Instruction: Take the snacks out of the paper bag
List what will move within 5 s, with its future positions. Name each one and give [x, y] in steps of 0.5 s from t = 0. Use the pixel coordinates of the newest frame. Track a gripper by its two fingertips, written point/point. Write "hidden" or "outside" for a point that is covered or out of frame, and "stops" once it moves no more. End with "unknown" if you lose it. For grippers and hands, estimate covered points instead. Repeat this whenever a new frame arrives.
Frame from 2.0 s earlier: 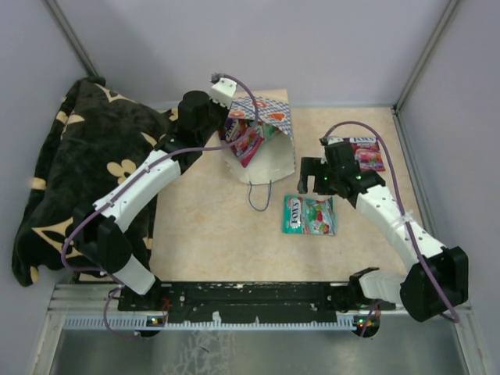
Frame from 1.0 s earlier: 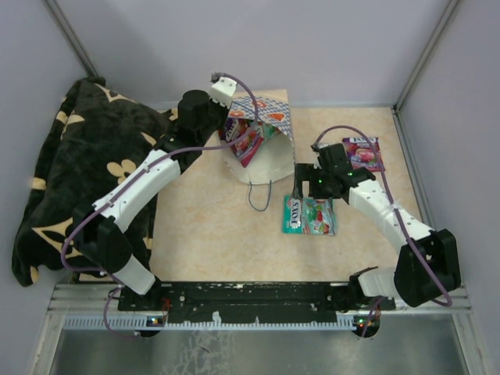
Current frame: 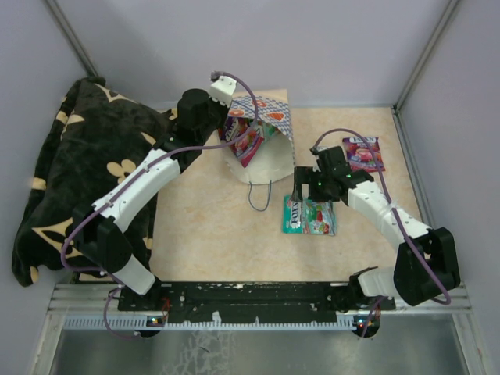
robot's right gripper: [293, 198]/[318, 198] [293, 199]/[318, 199] [298, 198]/[325, 196] [297, 216]/[323, 211] [300, 207]/[325, 215] [307, 193]/[331, 209] [300, 194]/[327, 191] [298, 205]/[324, 201] [296, 215]/[322, 212] [297, 206]/[323, 211] [296, 201]/[321, 208]

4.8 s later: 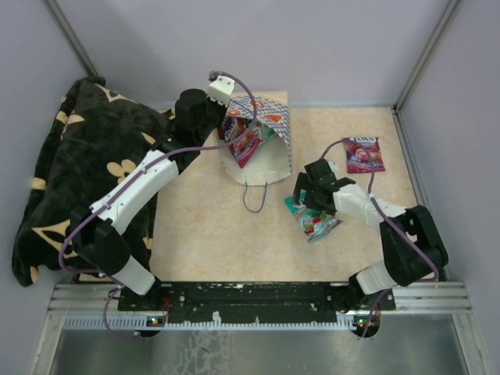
teal Fox's candy packet: [312, 214] [312, 214] [312, 214] [312, 214] [308, 210] [301, 204] stops
robot's right gripper: [296, 202]/[321, 209] [298, 199]/[324, 205] [303, 209]/[329, 215] [303, 210]/[329, 216] [296, 204]/[320, 215] [279, 185]/[302, 200] [243, 166]/[262, 170] [239, 152]/[252, 153] [242, 148]/[242, 148] [240, 149]/[260, 152] [239, 135]/[240, 135]

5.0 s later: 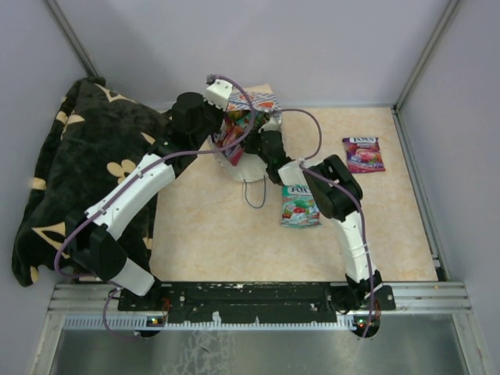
purple Fox's candy packet: [363, 155] [363, 155] [363, 155] [363, 155] [363, 155] [363, 155] [363, 155] [363, 155] [363, 155] [363, 151] [363, 139]
purple Fox's candy packet: [231, 141] [227, 159] [277, 174] [323, 167] [328, 161] [326, 152] [327, 135] stops
robot's right gripper: [239, 136]/[240, 136] [234, 155]/[235, 156] [289, 166]/[289, 166] [335, 159]/[335, 160] [348, 155]/[348, 156] [340, 163]/[340, 164] [338, 143]/[338, 143] [338, 131]/[343, 154] [369, 169]/[376, 188] [366, 160]/[369, 170] [366, 139]/[368, 157]

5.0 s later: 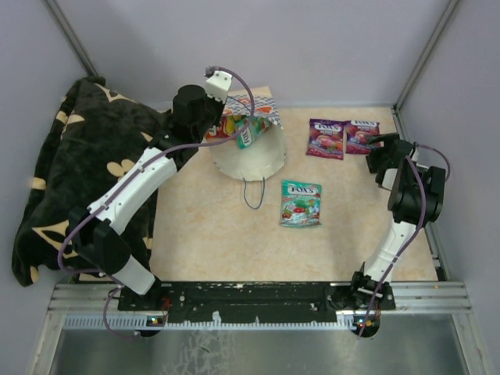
teal Fox's candy packet: [301, 204] [301, 204] [301, 204] [320, 200] [347, 186] [348, 184] [348, 184] [349, 184] [358, 184] [367, 184] [369, 179]
robot's right gripper: [366, 138]/[368, 157] [304, 128]/[324, 138] [284, 190]/[312, 193] [309, 201]/[335, 206] [346, 181]/[370, 192] [341, 170]/[361, 188] [315, 191]/[325, 203] [342, 195]/[351, 209] [356, 201]/[356, 201] [375, 203]/[375, 204] [380, 198]/[380, 198]

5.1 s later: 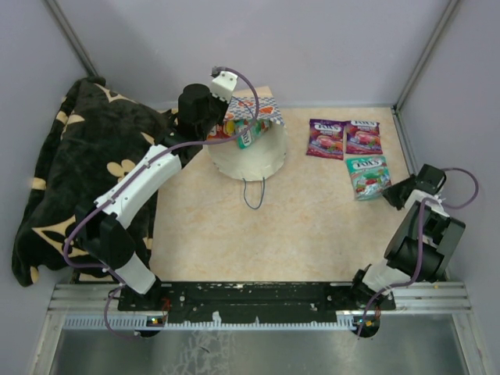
patterned paper bag: [248, 134] [248, 134] [248, 134] [248, 134] [246, 134] [242, 139] [241, 146] [242, 144] [244, 143] [244, 133] [246, 126]
teal Fox's candy packet: [252, 129] [252, 129] [252, 129] hidden hidden hidden [251, 141] [254, 142] hidden hidden [248, 125]
robot's left gripper: [221, 100]/[221, 100] [221, 99]/[221, 99] [219, 99]/[219, 99] [220, 99]/[220, 99] [224, 95]/[224, 95] [227, 95]/[227, 95] [227, 97]/[227, 97] [228, 92]/[228, 92] [229, 91]/[229, 91] [230, 93]/[230, 93] [223, 89]/[223, 89]
robot's right gripper: [384, 191]/[386, 195] [393, 156]/[409, 178] [311, 133]/[330, 142] [261, 152]/[270, 167] [220, 141]/[243, 146] [234, 145]/[257, 142] [249, 150]/[275, 151] [232, 162]/[246, 170] [227, 150]/[243, 160] [238, 148]/[259, 151] [236, 142]/[252, 140]

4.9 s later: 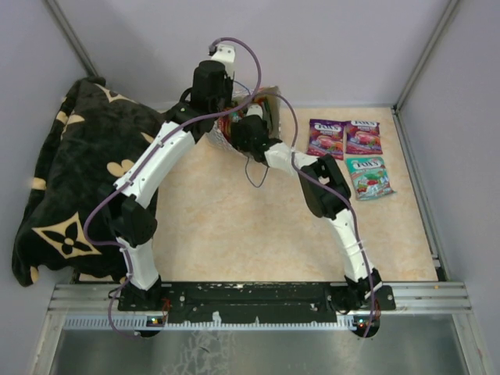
patterned paper bag: [245, 124] [247, 131] [248, 138] [248, 138] [246, 138] [241, 137] stops
teal Fox's candy packet: [248, 122] [248, 133] [248, 144] [246, 145] [246, 141] [241, 141] [241, 148] [296, 167] [334, 204] [331, 200] [332, 193]
robot's left gripper: [225, 89]/[225, 89] [222, 95]/[222, 95] [222, 95]/[222, 95] [221, 96]/[221, 96] [221, 98]/[221, 98] [221, 98]/[221, 98] [221, 98]/[221, 98] [219, 97]/[219, 97] [219, 100]/[219, 100] [219, 101]/[219, 101] [223, 109]/[223, 109]
robot's right gripper: [234, 142]/[254, 140] [258, 153]/[258, 153] [264, 135]/[264, 135] [242, 159]/[261, 156] [223, 160]/[247, 154] [237, 155]/[250, 151] [245, 161]/[248, 160] [291, 178]/[293, 179] [328, 202]/[330, 209] [331, 149]/[346, 172] [315, 186]/[333, 195]

